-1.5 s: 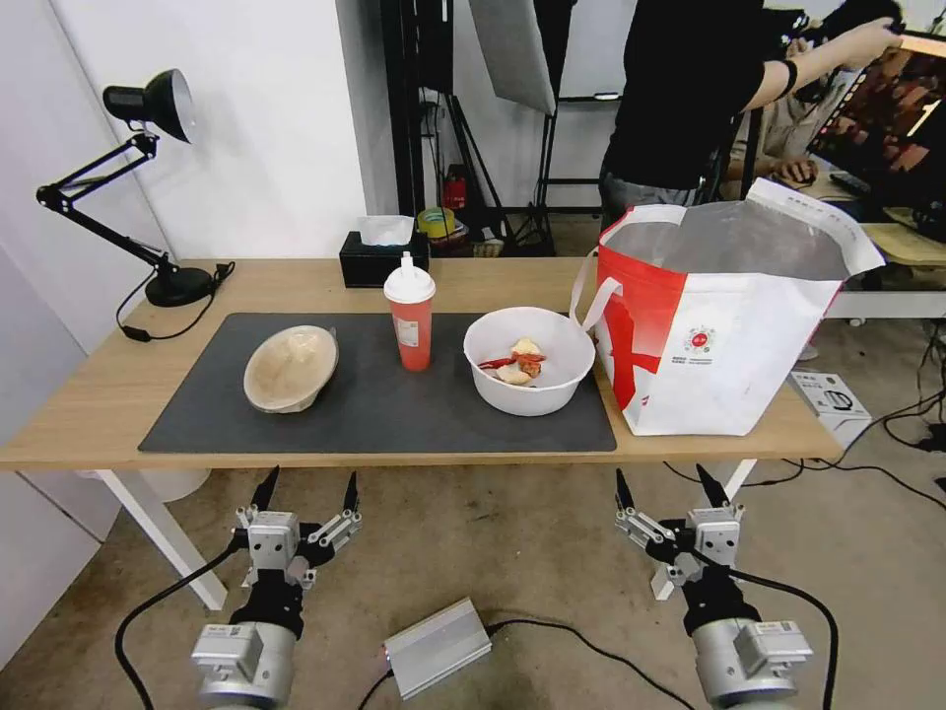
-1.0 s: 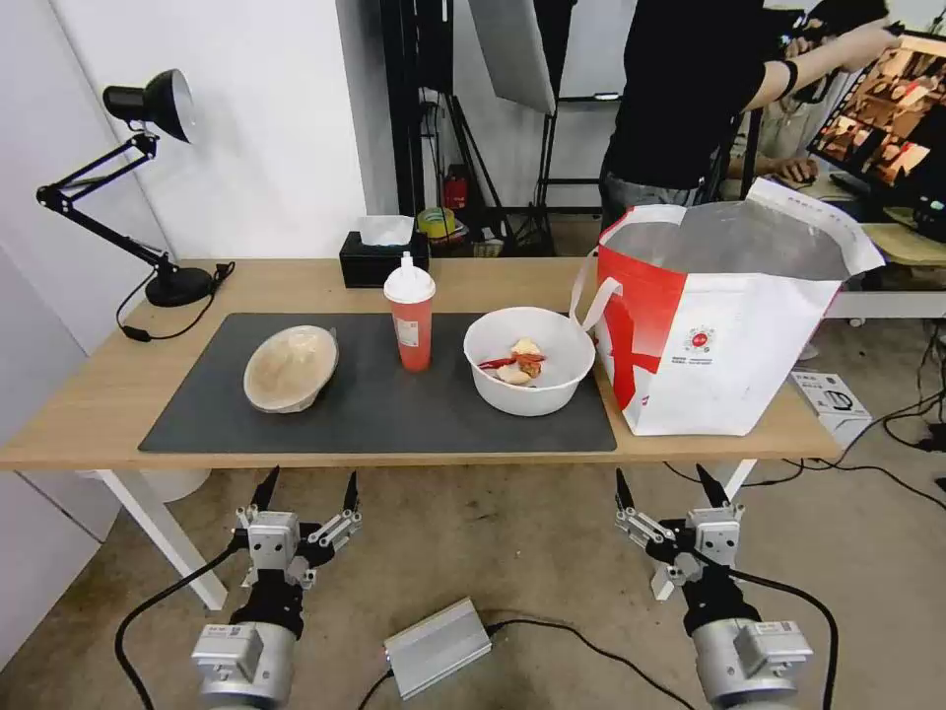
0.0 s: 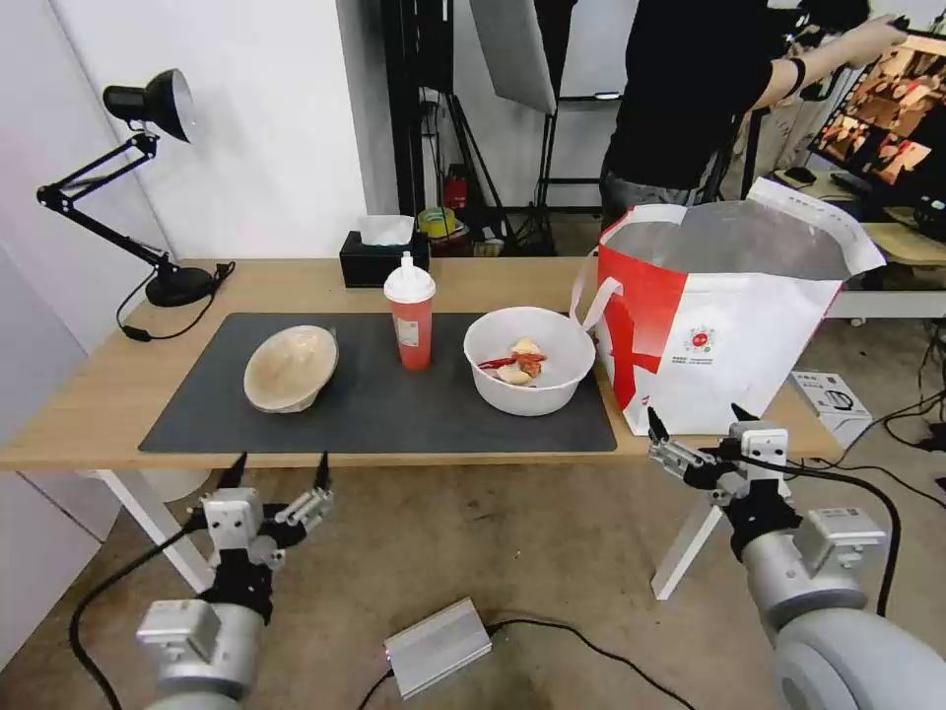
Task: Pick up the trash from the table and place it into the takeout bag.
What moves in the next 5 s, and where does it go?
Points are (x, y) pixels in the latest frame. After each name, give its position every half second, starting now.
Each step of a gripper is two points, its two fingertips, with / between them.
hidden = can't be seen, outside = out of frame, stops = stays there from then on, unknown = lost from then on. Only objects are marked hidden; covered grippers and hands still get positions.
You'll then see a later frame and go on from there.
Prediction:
robot's left gripper: (248, 462)/(331, 460) (268, 476)/(350, 481) (253, 477)/(337, 478) (248, 472)/(331, 472) (241, 471)/(325, 471) (233, 471)/(318, 469) (228, 469)/(313, 466) (227, 469)/(312, 465) (225, 470)/(311, 466) stops
robot's right gripper: (737, 405)/(653, 408) (735, 377)/(649, 382) (663, 326)/(592, 339) (576, 301)/(522, 332) (568, 313)/(529, 359) (553, 334)/(523, 383) (535, 341)/(506, 385) (534, 351)/(502, 391) (530, 352)/(499, 391) (527, 352)/(496, 390) (521, 352)/(490, 389)

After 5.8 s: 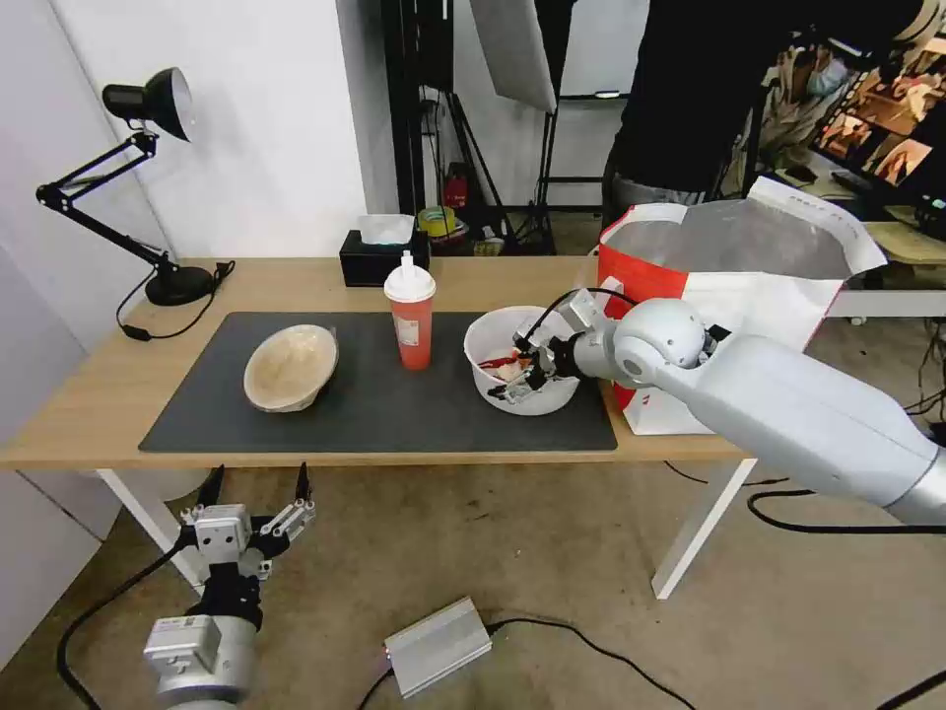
white plastic bowl with food scraps: (528, 359) (528, 359) (528, 359) (529, 355) (526, 354) (522, 356) (513, 360) (502, 365) (490, 366) (477, 354) (478, 313)
robot's right gripper: (522, 356)/(491, 393) (523, 356)/(491, 392) (520, 359)/(490, 393) (500, 371)/(488, 385) (487, 378)/(485, 380) (485, 384)/(485, 385) (477, 381)/(477, 382) (466, 381)/(465, 381) (448, 395)/(448, 395) (437, 387)/(437, 387) (432, 353)/(432, 353)

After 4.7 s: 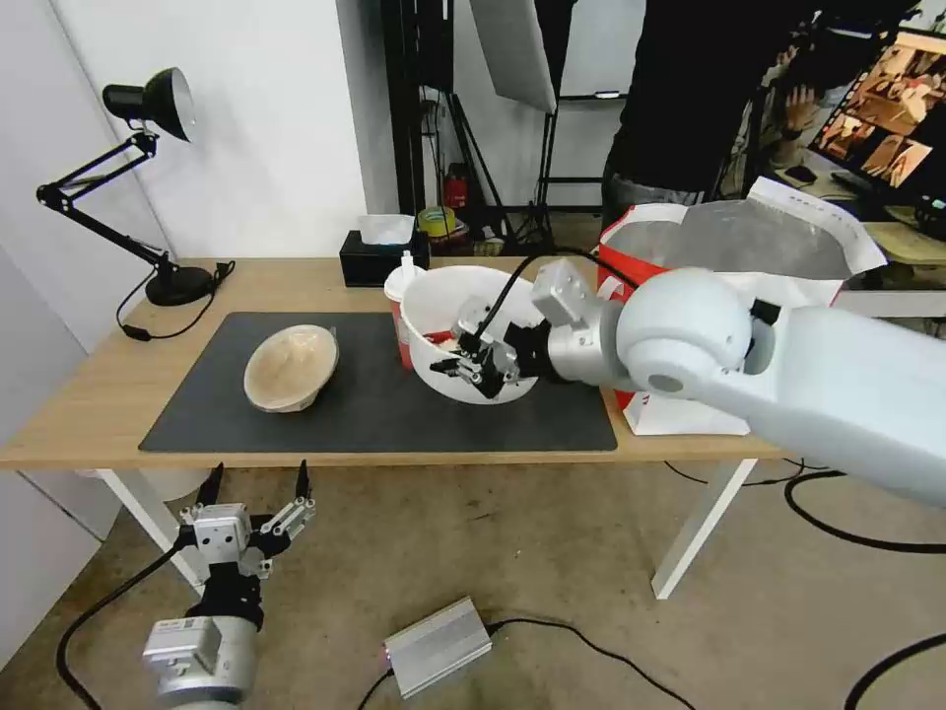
white plastic bowl with food scraps: (473, 334) (482, 299) (525, 214) (585, 176) (657, 162) (699, 186) (713, 203) (719, 213) (724, 224) (727, 231) hidden
robot's right gripper: (435, 368)/(435, 369) (439, 328)/(439, 329) (475, 238)/(475, 239) (535, 188)/(535, 188) (608, 171)/(608, 171) (650, 193)/(650, 193) (658, 215)/(658, 215) (666, 228)/(666, 229) (673, 238)/(673, 238) (681, 251)/(681, 251) (687, 262)/(680, 268)

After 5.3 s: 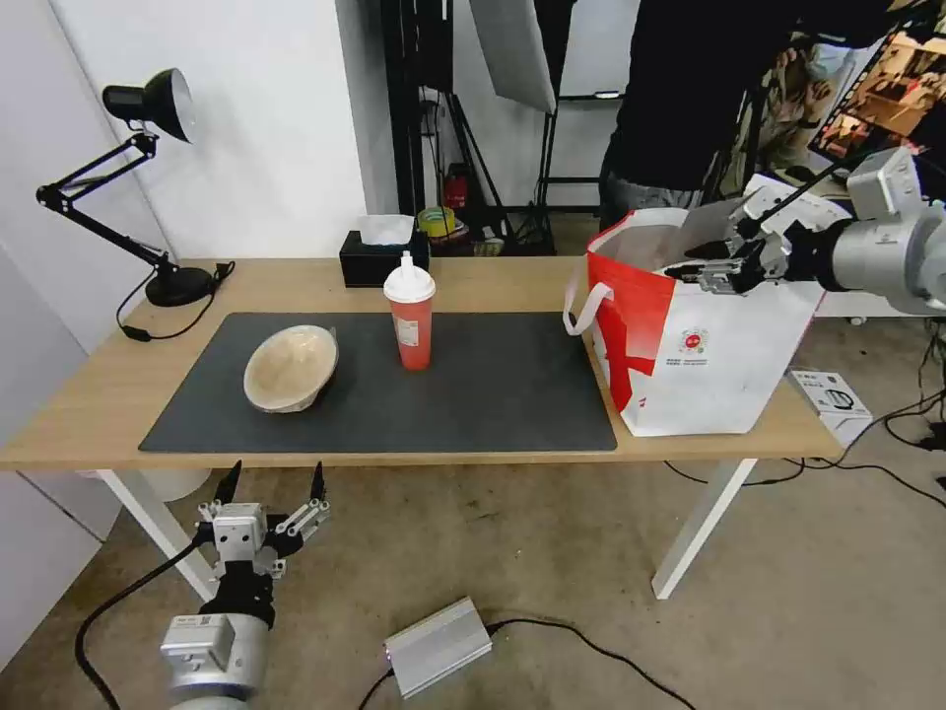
robot's left gripper: (237, 468)/(321, 467) (237, 469)/(321, 468) (233, 469)/(317, 467) (228, 470)/(313, 468) (223, 475)/(308, 471) (211, 481)/(297, 476) (209, 484)/(296, 478) (213, 484)/(299, 479) stops
robot's right gripper: (691, 252)/(669, 274) (693, 241)/(665, 267) (708, 151)/(650, 195) (717, 76)/(640, 120) (835, 90)/(735, 140) (775, 159)/(688, 204) (779, 193)/(689, 232) (786, 268)/(692, 292) (752, 356)/(665, 369) (707, 416)/(628, 429) (700, 447)/(623, 455)

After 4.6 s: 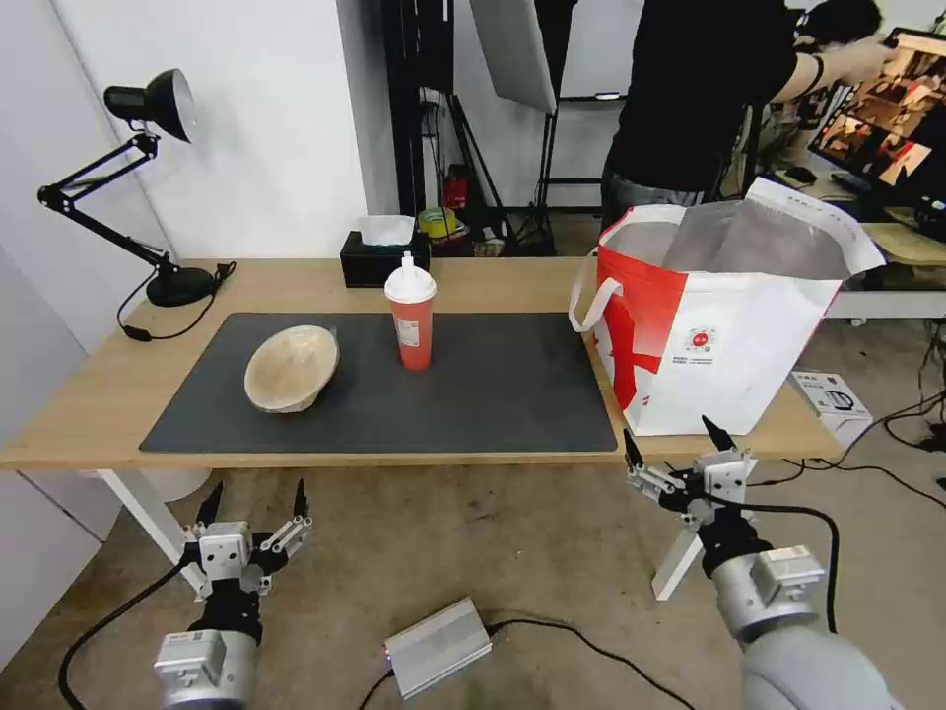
robot's left gripper: (218, 489)/(302, 484) (216, 484)/(301, 480) (214, 481)/(301, 477) (214, 481)/(301, 478) (216, 480)/(303, 478) (236, 470)/(321, 472) (249, 465)/(331, 471) (243, 472)/(325, 476) (240, 475)/(323, 479) stops
robot's right gripper: (706, 422)/(627, 434) (700, 448)/(624, 456) (705, 466)/(630, 471) (702, 479)/(627, 483) (685, 462)/(611, 467) (625, 389)/(557, 408) (584, 349)/(523, 368) (544, 340)/(487, 354) (503, 325)/(451, 341) (491, 318)/(441, 331) (474, 322)/(424, 335)

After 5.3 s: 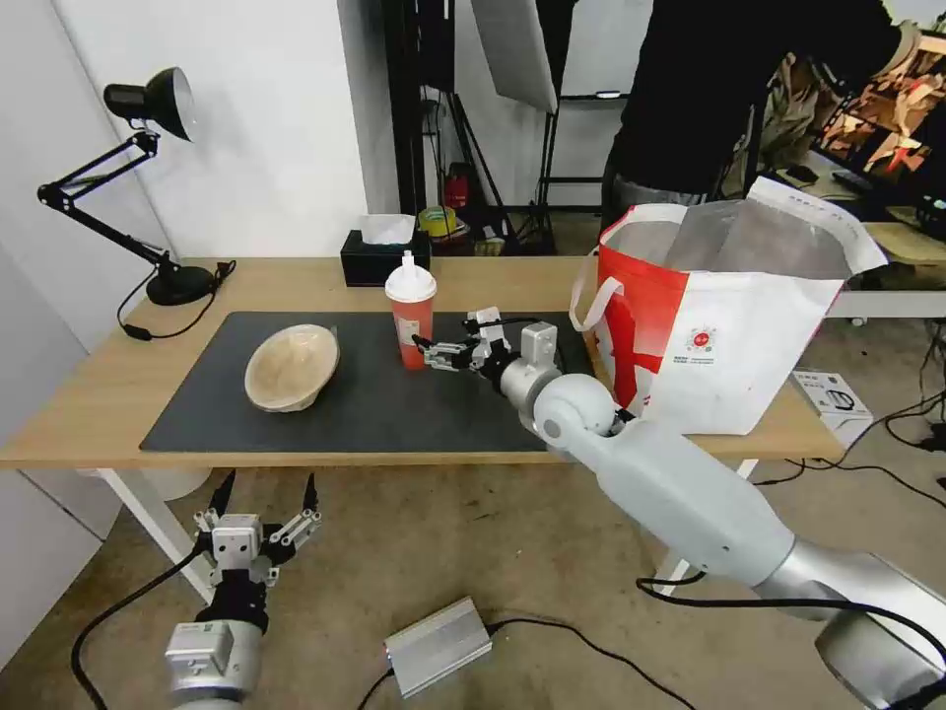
red cup with white lid: (411, 314) (411, 314) (411, 314) (411, 314) (411, 314) (411, 314) (411, 314) (414, 312) (420, 310) (429, 307) (436, 299)
robot's right gripper: (463, 323)/(414, 337) (462, 316)/(414, 331) (460, 309)/(413, 325) (448, 311)/(402, 327) (442, 312)/(395, 328) (436, 310)/(389, 325) (431, 310)/(385, 326) (429, 313)/(394, 324) (415, 319)/(406, 322) (420, 320)/(418, 321) (433, 292)/(432, 292)

